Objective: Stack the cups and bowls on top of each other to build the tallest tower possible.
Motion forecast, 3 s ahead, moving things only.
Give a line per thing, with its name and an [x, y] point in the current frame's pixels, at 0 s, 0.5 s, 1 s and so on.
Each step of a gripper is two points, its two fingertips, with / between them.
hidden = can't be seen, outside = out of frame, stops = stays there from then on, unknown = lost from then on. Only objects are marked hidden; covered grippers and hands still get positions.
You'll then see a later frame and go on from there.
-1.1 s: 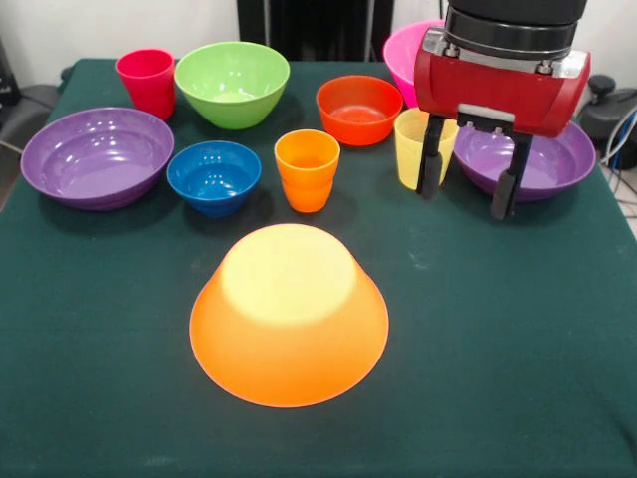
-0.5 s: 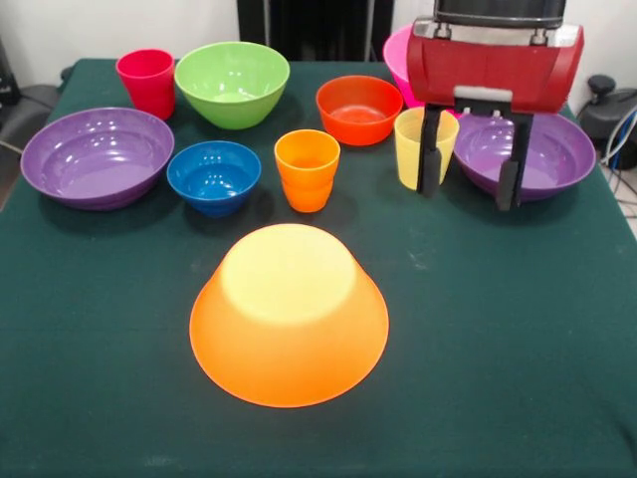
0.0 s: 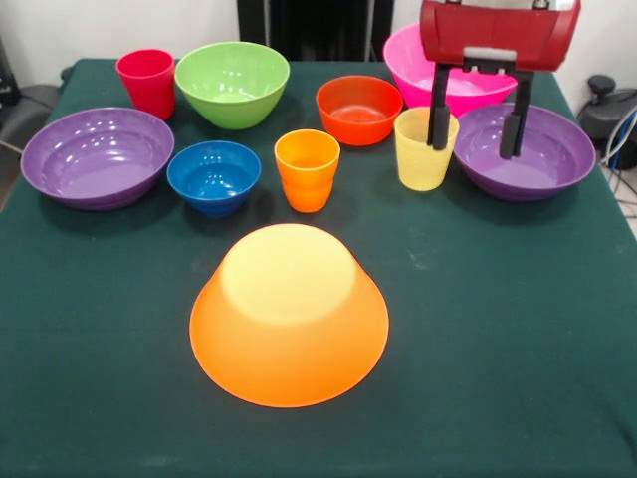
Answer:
gripper: [506, 156]/[453, 149] [507, 132]/[452, 125] [512, 100]/[454, 93] [490, 81]/[432, 73] [449, 77]/[389, 67] [377, 73]/[319, 62] [288, 75]/[237, 61]

